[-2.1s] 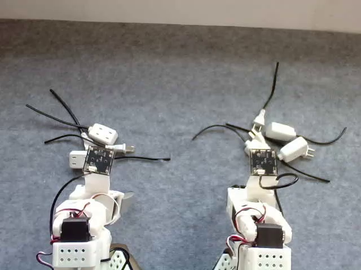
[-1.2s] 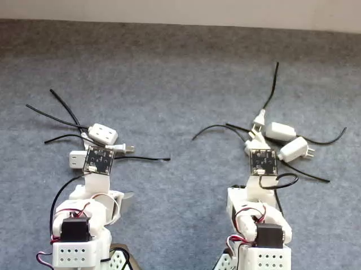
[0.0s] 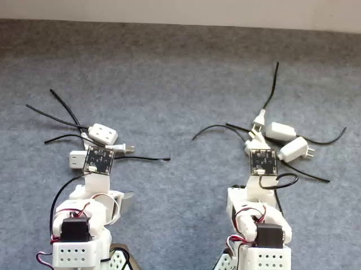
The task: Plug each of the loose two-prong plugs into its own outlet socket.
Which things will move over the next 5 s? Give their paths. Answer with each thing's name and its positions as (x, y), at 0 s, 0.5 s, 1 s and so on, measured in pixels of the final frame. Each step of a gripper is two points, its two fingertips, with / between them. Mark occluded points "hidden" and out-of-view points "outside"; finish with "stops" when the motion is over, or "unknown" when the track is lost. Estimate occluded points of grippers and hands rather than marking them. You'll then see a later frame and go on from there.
white outlet socket with black cord: (293, 150) (293, 150) (293, 150) (293, 150) (293, 150) (293, 150) (293, 150) (293, 150) hidden hidden (270, 117)
white outlet socket with black cord: (281, 132) (281, 132) (281, 132) (281, 132) (281, 132) (281, 132) (281, 132) (281, 132) (281, 127) (276, 121) (276, 121)
right gripper: (248, 190)/(257, 190) (248, 190)/(257, 190) (248, 190)/(257, 190) (248, 190)/(257, 190) (252, 157)/(261, 158) (319, 145)/(325, 145) (322, 145)/(333, 150) (295, 144)/(313, 157) (286, 144)/(306, 157) (285, 135)/(299, 146) (264, 112)/(281, 121)

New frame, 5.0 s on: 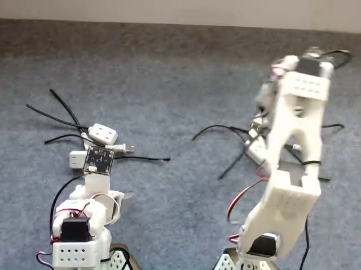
white outlet socket with black cord: (270, 117) hidden hidden hidden (177, 122) stops
left gripper: (93, 191)/(133, 194) (93, 191)/(133, 194) (93, 191)/(133, 194) (93, 191)/(133, 194) (93, 191)/(133, 194) (93, 191)/(133, 194) (92, 188)/(133, 190) (63, 146)/(105, 144) (52, 136)/(93, 137) (67, 139)/(100, 146) (85, 137)/(106, 149)
right gripper: (263, 110)/(280, 119) (199, 142)/(216, 144) (186, 167)/(203, 162) (184, 153)/(201, 149) (169, 120)/(186, 125) (160, 111)/(191, 118) (142, 51)/(189, 31) outside outside outside outside

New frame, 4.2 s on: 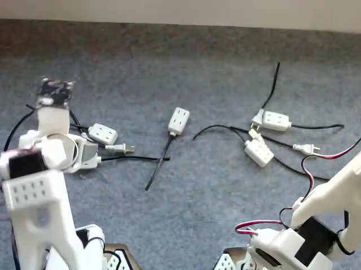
white two-prong plug with black cord: (119, 148) (119, 148) (119, 148) (119, 148) (119, 149) (118, 143) (117, 133) hidden hidden hidden hidden
white outlet socket with black cord: (103, 134) (102, 134) (102, 134) (102, 134) (100, 135) (98, 137) hidden (98, 119) stops
white outlet socket with black cord: (84, 160) hidden hidden hidden hidden hidden hidden (91, 151) stops
white two-prong plug with black cord: (88, 144) (88, 144) (88, 144) (88, 144) (88, 144) hidden hidden hidden hidden (88, 136) (88, 136)
left gripper: (55, 141)/(96, 144) (74, 138)/(102, 147) (93, 136)/(109, 150) (112, 134)/(116, 153) (113, 140)/(116, 158) (114, 138)/(117, 153) (112, 124)/(113, 135) (103, 112)/(104, 122) (124, 114)/(127, 124) (165, 127)/(173, 135) (166, 124)/(177, 131)

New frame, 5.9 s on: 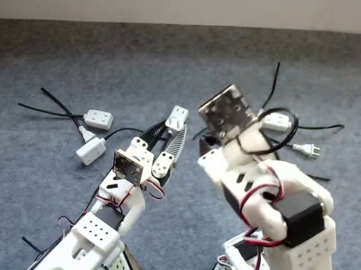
white two-prong plug with black cord: (174, 126) hidden (180, 133) (178, 138) (175, 144) (192, 172) hidden hidden hidden hidden (192, 204)
left gripper: (169, 119)/(185, 124) (171, 127)/(185, 133) (177, 126)/(190, 134) (173, 133)/(186, 139) (169, 139)/(183, 144) (185, 167)/(195, 175) (188, 193)/(192, 205) (184, 195)/(187, 212) (187, 186)/(190, 213) (188, 190)/(194, 215) (190, 192)/(197, 217)
right gripper: (203, 137)/(211, 134) (170, 134)/(178, 129) (190, 129)/(199, 126) (205, 124)/(214, 121) (220, 119)/(229, 116) (243, 114)/(252, 112) (265, 117)/(275, 115) (296, 123)/(305, 122) (334, 128)/(344, 129) (332, 130)/(343, 131) (331, 132)/(341, 132)

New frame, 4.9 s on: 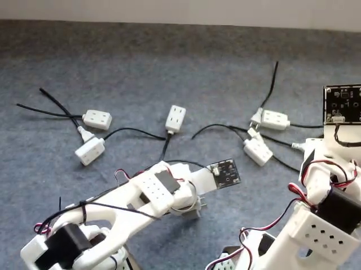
white two-prong plug with black cord: (193, 204) (191, 203) (190, 202) (190, 201) (190, 202) (192, 203) hidden hidden (204, 144) (204, 148) (204, 152)
left gripper: (190, 192)/(197, 218) (191, 194)/(198, 212) (192, 196)/(197, 209) (192, 195)/(197, 210) (193, 196)/(198, 210) (197, 189)/(202, 201) (202, 172)/(208, 184) (200, 157)/(209, 167) (198, 142)/(211, 151) (198, 145)/(210, 152) (198, 151)/(208, 158)
right gripper: (331, 132)/(341, 132) (331, 132)/(341, 133) (335, 134)/(345, 135) (338, 135)/(348, 136) (341, 136)/(351, 136) (346, 137)/(356, 138) (333, 138)/(342, 139) (301, 141)/(309, 142) (268, 144)/(275, 145) (263, 141)/(271, 142) (264, 137)/(273, 137)

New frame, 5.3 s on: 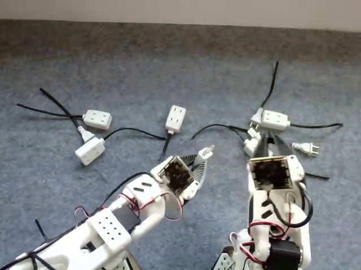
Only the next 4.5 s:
white two-prong plug with black cord: (204, 155) hidden hidden hidden (209, 208) (209, 208) hidden hidden hidden (206, 141)
left gripper: (197, 155)/(206, 161) (183, 177)/(190, 185) (176, 192)/(182, 201) (181, 195)/(186, 207) (186, 195)/(195, 211) (200, 198)/(205, 218) (205, 202)/(208, 219) (201, 178)/(207, 192) (194, 144)/(204, 156) (200, 134)/(215, 146)
right gripper: (265, 134)/(275, 134) (278, 155)/(288, 155) (288, 172)/(297, 173) (293, 184)/(302, 186) (297, 195)/(306, 197) (316, 215)/(323, 220) (315, 219)/(322, 224) (314, 220)/(321, 224) (314, 219)/(320, 224) (307, 204)/(315, 208)

